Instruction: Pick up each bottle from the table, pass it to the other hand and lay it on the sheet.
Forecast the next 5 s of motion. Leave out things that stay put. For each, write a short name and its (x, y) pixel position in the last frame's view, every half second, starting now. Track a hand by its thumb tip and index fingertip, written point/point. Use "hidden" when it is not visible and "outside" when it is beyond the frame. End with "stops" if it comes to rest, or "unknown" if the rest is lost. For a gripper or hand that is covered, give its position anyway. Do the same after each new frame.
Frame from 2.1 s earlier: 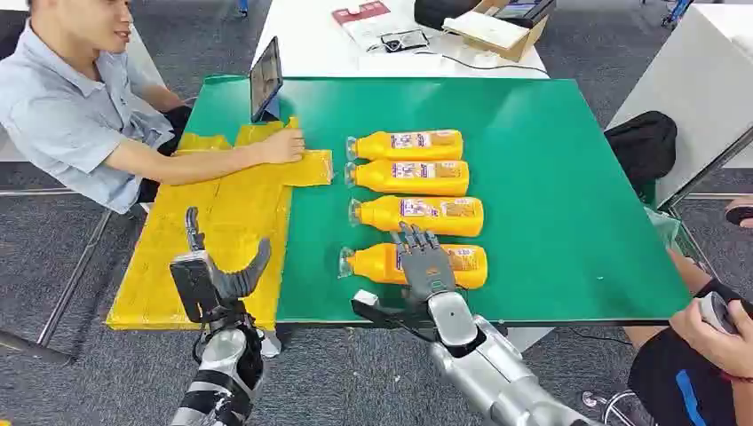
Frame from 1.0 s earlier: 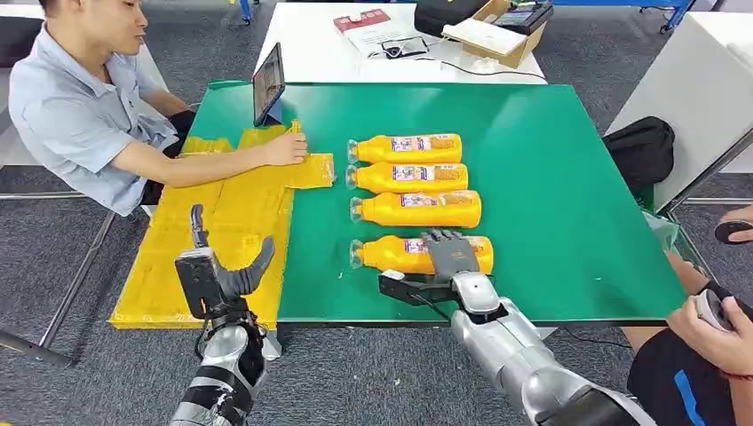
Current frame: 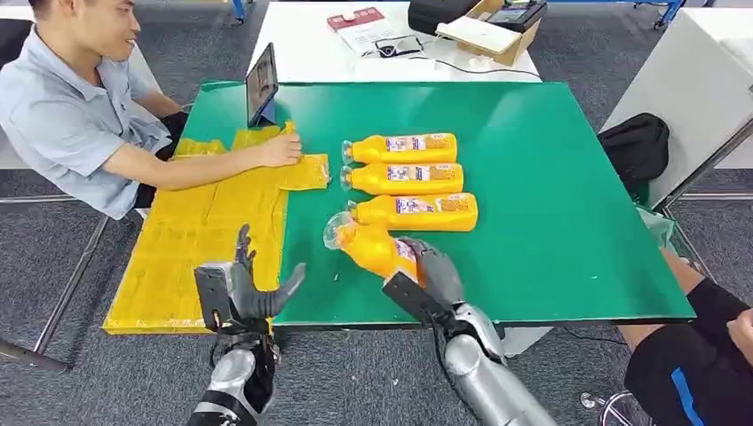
orange detergent bottle: (384, 252) (376, 245) (327, 269) (316, 266) (306, 263) (297, 257) (261, 228) (232, 220) (221, 234) (228, 245) (233, 248)
left robot hand: (302, 266)/(246, 226) (343, 291)/(298, 233) (350, 291)/(313, 221) (341, 279)/(308, 224) (331, 268)/(302, 227) (314, 253)/(287, 220) (277, 231)/(257, 195) (260, 232)/(247, 189) (258, 247)/(246, 209) (289, 266)/(279, 214) (305, 257)/(290, 203)
right robot hand: (397, 279)/(402, 239) (383, 282)/(397, 229) (354, 309)/(347, 243) (340, 312)/(342, 236) (326, 315)/(336, 229) (301, 317)/(322, 232) (323, 315)/(350, 215) (369, 303)/(404, 194) (385, 290)/(416, 198) (378, 283)/(399, 207) (372, 284)/(389, 214)
human hand on the left: (295, 136)/(301, 149) (298, 134)/(304, 147) (298, 133)/(304, 146) (298, 133)/(304, 146) (298, 133)/(304, 146) (298, 133)/(304, 146) (298, 133)/(304, 146) (298, 133)/(304, 146) (298, 133)/(304, 146) (298, 133)/(304, 146) (310, 143)/(316, 158)
human hand with red bracelet on the right: (748, 312)/(732, 324) outside (751, 278)/(733, 290) (751, 301)/(737, 317) (751, 325)/(740, 343) (745, 356)/(719, 362) (692, 334)/(658, 338) (641, 321)/(609, 322) (678, 305)/(637, 306) (718, 284)/(680, 289) (741, 290)/(714, 294)
human hand with bare wrist on the right: outside (751, 258)/(742, 244) outside outside (751, 299)/(744, 285) outside outside outside outside outside (751, 249)/(747, 239)

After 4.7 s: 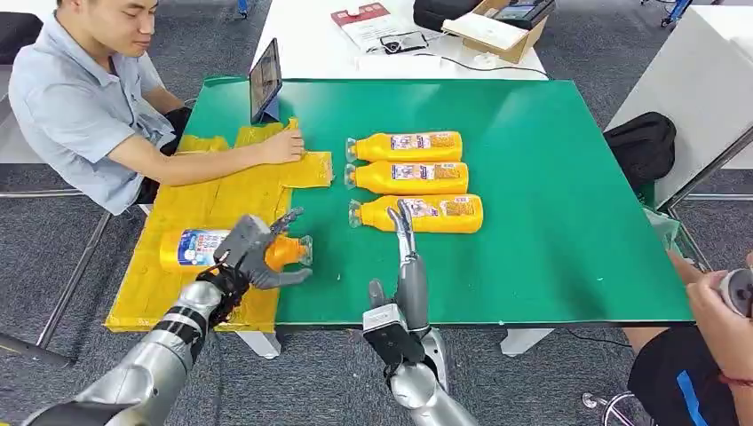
orange detergent bottle: (233, 248) (233, 248) (233, 248) (233, 248) (227, 219) (221, 191) (231, 161) (240, 131) stops
orange detergent bottle: (418, 213) (418, 213) (424, 229) (431, 246) (429, 245) (428, 245) (408, 241) (388, 238) (374, 182) (284, 248) (270, 252)
left robot hand: (309, 273)/(300, 211) (302, 247)/(284, 198) (251, 232)/(192, 192) (199, 217)/(100, 186) (207, 215)/(111, 182) (215, 214)/(122, 178) (228, 213)/(142, 173) (241, 212)/(162, 168) (298, 267)/(254, 212) (322, 295)/(277, 238) (310, 278)/(273, 219)
right robot hand: (374, 281)/(391, 209) (371, 286)/(387, 217) (398, 281)/(411, 215) (425, 277)/(435, 213) (426, 273)/(441, 212) (428, 269)/(446, 212) (424, 269)/(434, 218) (419, 268)/(421, 224) (382, 234)/(411, 189) (320, 297)/(324, 233) (310, 303)/(311, 240)
human hand on the left: (298, 133)/(304, 146) (318, 149)/(325, 166) (342, 187)/(347, 209) (367, 225)/(368, 253) (309, 199)/(315, 224) (252, 174)/(261, 195) (266, 164)/(272, 182) (281, 154)/(284, 168) stops
human hand with red bracelet on the right: (726, 274)/(694, 284) (751, 300)/(727, 301) outside outside outside outside outside outside outside outside outside
human hand with bare wrist on the right: outside (751, 249)/(747, 239) (734, 234)/(722, 219) (717, 218)/(698, 200) (689, 215)/(674, 199) (661, 213)/(651, 198) (697, 212)/(689, 188) (732, 212)/(727, 178) (751, 261)/(745, 247) outside outside

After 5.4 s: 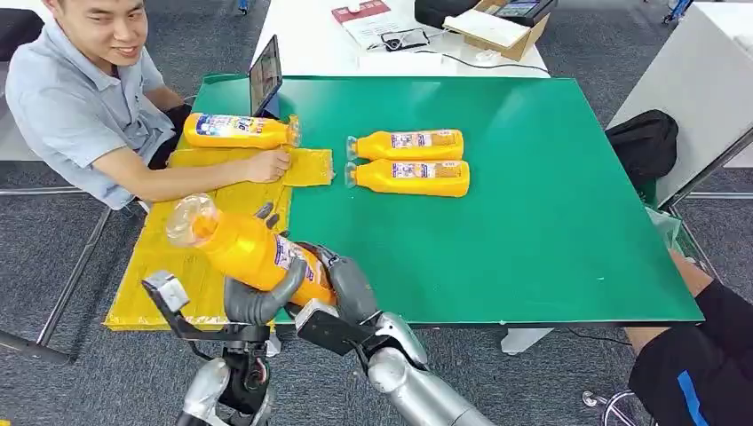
orange detergent bottle: (260, 255) (272, 262) (253, 244) (235, 223) (230, 216) (247, 228) (275, 233) (290, 244) (291, 252) (284, 252) (266, 240)
orange detergent bottle: (411, 178) (411, 178) (411, 178) (411, 178) (411, 178) (411, 178) (411, 178) (411, 178) (411, 178) (429, 213) (431, 248)
left robot hand: (300, 264)/(271, 205) (285, 251)/(261, 215) (277, 238)/(230, 212) (265, 225)/(218, 194) (261, 221)/(239, 179) (277, 234)/(259, 196) (301, 247)/(285, 203) (322, 253)/(309, 209) (328, 253)/(319, 214) (284, 225)/(257, 186) (234, 209)/(163, 170)
right robot hand: (301, 308)/(301, 245) (313, 339)/(314, 254) (354, 310)/(364, 226) (398, 283)/(421, 197) (428, 261)/(460, 183) (426, 251)/(452, 185) (423, 247)/(448, 183) (422, 247)/(448, 182) (425, 247)/(452, 183) (417, 252)/(457, 191) (418, 280)/(445, 215)
human hand on the left: (284, 152)/(287, 166) (285, 152)/(288, 166) (285, 152)/(288, 166) (285, 152)/(288, 166) (285, 153)/(288, 166) (285, 153)/(289, 166) (287, 154)/(291, 167) (286, 153)/(290, 166) (332, 162)/(331, 178) (380, 211)/(371, 228) (372, 231)/(367, 252)
human hand with red bracelet on the right: outside outside outside (697, 304)/(658, 310) (636, 279)/(599, 282) (655, 284)/(613, 290) (691, 299)/(642, 303) (731, 305)/(678, 302) (749, 319)/(721, 322) outside outside
human hand with bare wrist on the right: outside outside outside outside (748, 229)/(733, 229) (745, 225)/(725, 232) (744, 227)/(723, 234) (742, 227)/(721, 235) (745, 224)/(727, 230) (744, 216)/(724, 207) (726, 217)/(706, 199)

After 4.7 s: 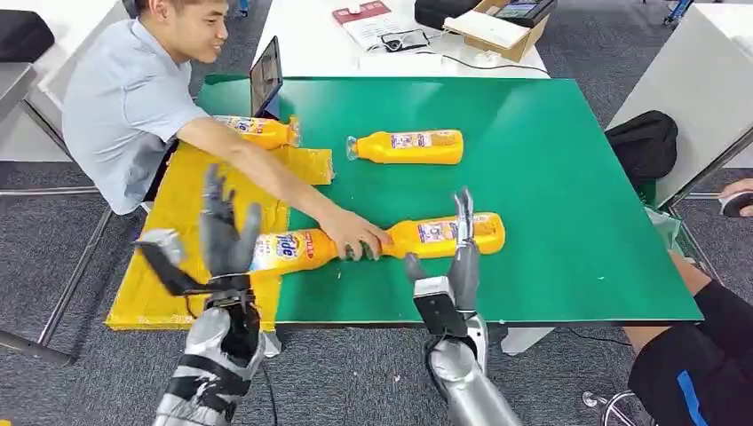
orange detergent bottle: (280, 252) (256, 232) (240, 188) (231, 159) (236, 152) stops
orange detergent bottle: (441, 237) (425, 255) (423, 255) (424, 251) (427, 243) (421, 238) (379, 217) (339, 233) (292, 254) (274, 256) (269, 248)
left robot hand: (255, 206)/(214, 166) (220, 212)/(129, 173) (225, 214)/(135, 171) (240, 214)/(156, 167) (268, 211)/(200, 160) (284, 211)/(225, 156) (292, 226)/(234, 171) (319, 266)/(266, 213) (331, 287)/(299, 208) (321, 281)/(291, 207) (310, 269)/(288, 223)
right robot hand: (411, 255)/(458, 195) (424, 297)/(437, 228) (428, 292)/(442, 227) (435, 285)/(448, 226) (446, 272)/(454, 226) (446, 270)/(450, 224) (398, 259)/(408, 209) (368, 279)/(373, 223) (328, 301)/(317, 240) (313, 309)/(305, 244) (299, 319)/(300, 246)
human hand on the left: (391, 239)/(379, 257) (360, 226)/(359, 249) (313, 186)/(313, 205) (284, 165)/(285, 181) (282, 173)/(283, 185) stops
human hand with bare wrist on the right: (741, 213)/(720, 194) (715, 219)/(697, 202) (688, 223)/(674, 205) (677, 225)/(665, 207) (690, 227)/(677, 209) (725, 207)/(702, 195) (748, 217)/(740, 204) outside outside outside outside

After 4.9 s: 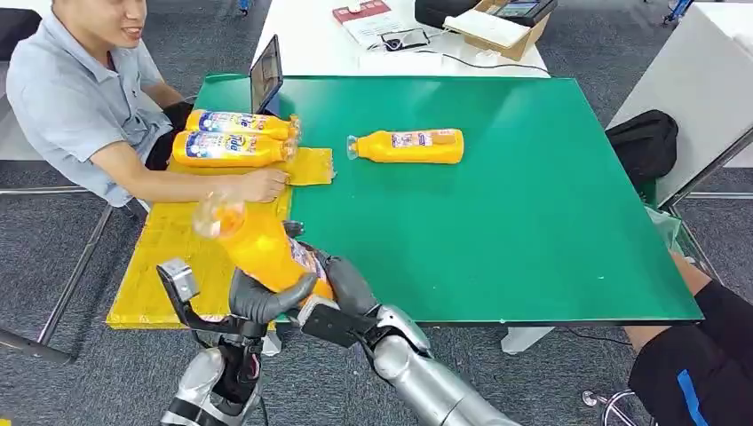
orange detergent bottle: (269, 253) (266, 229) (258, 219) (251, 219) (255, 235) (264, 246) (271, 258) (269, 260) (264, 259) (252, 256) (220, 211)
orange detergent bottle: (408, 146) (408, 146) (408, 146) (408, 146) (410, 147) (412, 148) (412, 148) (414, 179) (418, 231) (416, 250) (414, 249)
left robot hand: (313, 277)/(296, 225) (300, 240)/(254, 218) (283, 230)/(249, 202) (268, 235)/(253, 194) (266, 260)/(264, 212) (279, 270)/(280, 210) (288, 276)/(281, 207) (252, 254)/(214, 199) (191, 220)/(108, 189) (168, 209)/(62, 183) (182, 207)/(78, 177)
right robot hand: (304, 313)/(302, 244) (282, 342)/(291, 254) (305, 332)/(312, 239) (332, 315)/(336, 221) (333, 310)/(332, 219) (333, 305)/(329, 217) (333, 302)/(328, 217) (345, 306)/(346, 224) (366, 312)/(374, 234) (394, 311)/(403, 239) (419, 285)/(418, 222)
human hand on the left: (285, 173)/(286, 185) (285, 173)/(286, 185) (285, 173)/(286, 185) (285, 173)/(286, 185) (286, 172)/(288, 185) (286, 172)/(288, 185) (291, 156)/(293, 171) (316, 171)/(317, 189) (350, 215)/(352, 236) (334, 237)/(337, 260) (280, 204)/(284, 226)
human hand with red bracelet on the right: outside (748, 362)/(721, 388) (693, 350)/(662, 365) (643, 334)/(606, 339) (686, 325)/(635, 327) (733, 336)/(679, 330) (735, 333)/(691, 336) outside outside outside outside
human hand with bare wrist on the right: outside outside outside outside (751, 291)/(746, 278) (751, 295)/(745, 286) (751, 287)/(744, 277) (751, 265)/(739, 251) (749, 241)/(730, 223) (737, 231)/(716, 211) (724, 229)/(701, 211)

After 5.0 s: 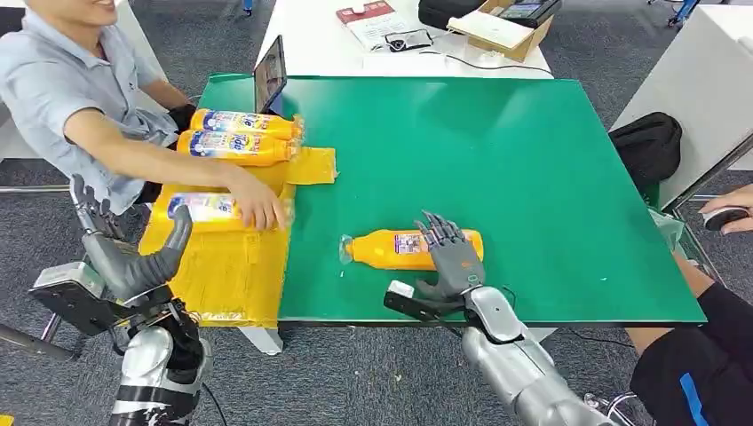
orange detergent bottle: (220, 211) (221, 191) (222, 179) stops
orange detergent bottle: (414, 249) (414, 249) (416, 246) (417, 243) (411, 232) (395, 207) (346, 239) (284, 283) (269, 292) (256, 276) (242, 256)
left robot hand: (182, 207)/(78, 177) (200, 211)/(107, 176) (220, 211)/(140, 171) (237, 211)/(166, 166) (256, 233)/(195, 183) (294, 280)/(245, 217) (322, 315)/(281, 244) (315, 324)/(285, 246) (305, 317)/(290, 258) (287, 297)/(273, 246) (267, 273)/(252, 227)
right robot hand: (419, 285)/(418, 222) (421, 278)/(426, 220) (429, 270)/(437, 220) (438, 266)/(444, 224) (423, 266)/(437, 225) (387, 265)/(422, 226) (347, 299)/(384, 245) (315, 338)/(320, 273) (296, 349)/(304, 284) (342, 329)/(358, 264) (404, 301)/(427, 237)
human hand on the left: (280, 204)/(284, 226) (238, 220)/(246, 239) (194, 225)/(202, 245) (170, 218)/(176, 239) (176, 220)/(181, 239) (181, 228)/(182, 244) (181, 229)/(181, 244) stops
human hand with bare wrist on the right: (724, 229)/(701, 211) (712, 226)/(694, 207) (704, 228)/(687, 208) (721, 220)/(699, 207) (746, 204)/(718, 200) outside outside outside outside outside outside

